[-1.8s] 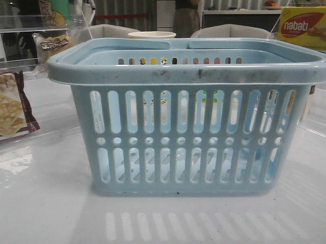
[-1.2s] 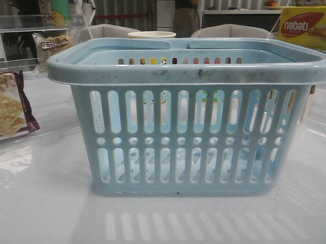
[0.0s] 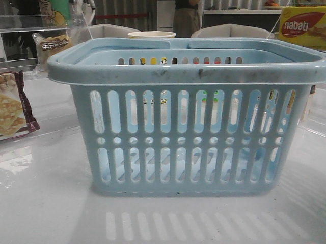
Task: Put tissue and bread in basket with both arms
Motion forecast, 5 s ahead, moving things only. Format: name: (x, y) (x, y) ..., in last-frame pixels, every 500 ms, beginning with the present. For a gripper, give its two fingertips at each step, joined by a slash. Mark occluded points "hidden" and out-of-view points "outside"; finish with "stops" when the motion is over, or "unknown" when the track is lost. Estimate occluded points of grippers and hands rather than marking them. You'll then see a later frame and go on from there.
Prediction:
black and white tissue pack: hidden hidden hidden hidden hidden hidden (249, 19) (210, 84) (234, 147) stops
robot's right gripper: outside outside outside outside outside outside (272, 30)/(291, 30) (211, 73)/(243, 71) (303, 23)/outside outside outside

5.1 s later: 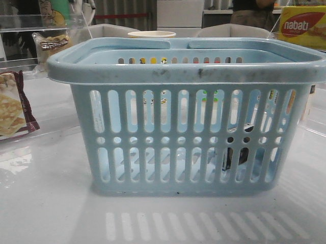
bread in clear wrapper with brown label: (54, 49) (54, 49) (54, 49) (54, 44) (53, 36) hidden (171, 117) (171, 120) stops
robot's left gripper: outside/(2, 41) (20, 28)/(59, 31) (34, 44)/(65, 46) (46, 55)/(60, 56) outside outside (151, 38)/(173, 41) outside outside outside outside

